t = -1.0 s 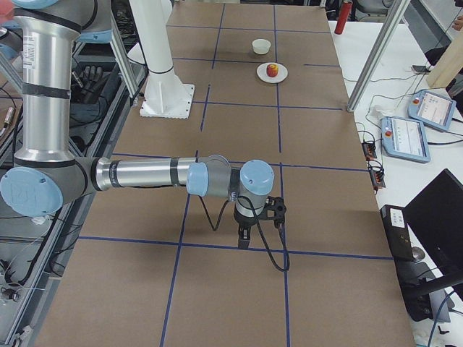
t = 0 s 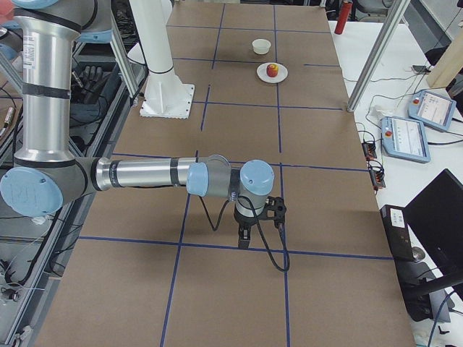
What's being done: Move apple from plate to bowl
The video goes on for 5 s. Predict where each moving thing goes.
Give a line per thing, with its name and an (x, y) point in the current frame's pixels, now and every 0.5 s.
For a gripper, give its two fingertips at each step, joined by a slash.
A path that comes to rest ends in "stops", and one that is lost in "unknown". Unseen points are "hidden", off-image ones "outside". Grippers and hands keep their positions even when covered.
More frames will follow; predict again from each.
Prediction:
red and yellow apple: (272, 70) (272, 70) (272, 70) (272, 70) (272, 70) (272, 70) (272, 68) (271, 61) (267, 51) (263, 40) (262, 40)
right gripper: outside (276, 16)/(275, 12) (276, 34)/(275, 29) (277, 54)/(276, 49) (276, 66)/(275, 61) (275, 74)/(274, 68) (275, 74)/(274, 68) (274, 67)/(272, 61) (268, 56)/(267, 51) (263, 46)/(262, 40) (261, 45)/(261, 40)

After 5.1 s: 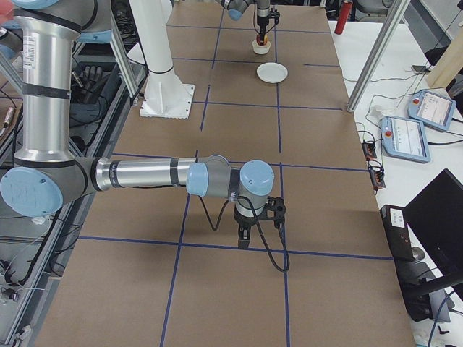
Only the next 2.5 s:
right gripper: (261, 46)/(261, 40) (263, 43)/(262, 38) (267, 30)/(267, 25) (274, 9)/(273, 4) outside outside

